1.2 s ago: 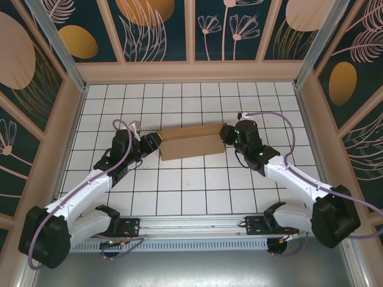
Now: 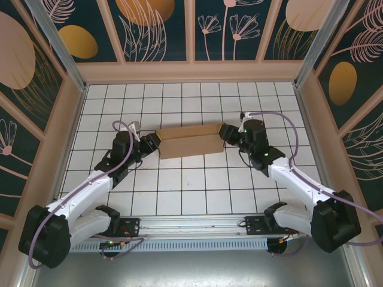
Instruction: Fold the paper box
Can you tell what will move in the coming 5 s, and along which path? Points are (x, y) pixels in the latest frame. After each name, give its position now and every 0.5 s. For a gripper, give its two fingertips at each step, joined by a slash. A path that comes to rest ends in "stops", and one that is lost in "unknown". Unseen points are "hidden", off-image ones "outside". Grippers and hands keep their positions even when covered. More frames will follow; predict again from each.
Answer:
brown cardboard box: (190, 141) (192, 140) (192, 138) (192, 137) (193, 135) (192, 135) (191, 139) (191, 133) (190, 127) stops
robot's left gripper: (154, 140)/(159, 137) (155, 137)/(159, 135) (152, 140)/(160, 136) (149, 137)/(158, 133) (155, 137)/(160, 134) (156, 138)/(158, 137) (147, 164)/(157, 161) (148, 151)/(157, 147) (153, 135)/(160, 132) (141, 121)/(160, 116) (104, 140)/(126, 137)
robot's right gripper: (222, 128)/(230, 130) (223, 128)/(230, 130) (225, 129)/(228, 130) (225, 129)/(229, 130) (226, 127)/(230, 128) (226, 134)/(228, 135) (222, 154)/(230, 155) (219, 151)/(224, 152) (220, 131)/(224, 133) (218, 117)/(235, 120) (248, 122)/(269, 126)

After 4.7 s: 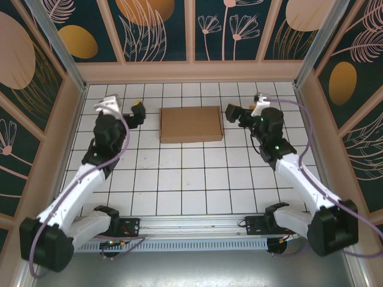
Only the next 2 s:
robot's left gripper: (116, 107)/(139, 103) (99, 137)/(120, 132) (103, 131)/(124, 128) stops
robot's right gripper: (230, 105)/(249, 107) (256, 133)/(277, 137) (259, 127)/(279, 129) stops

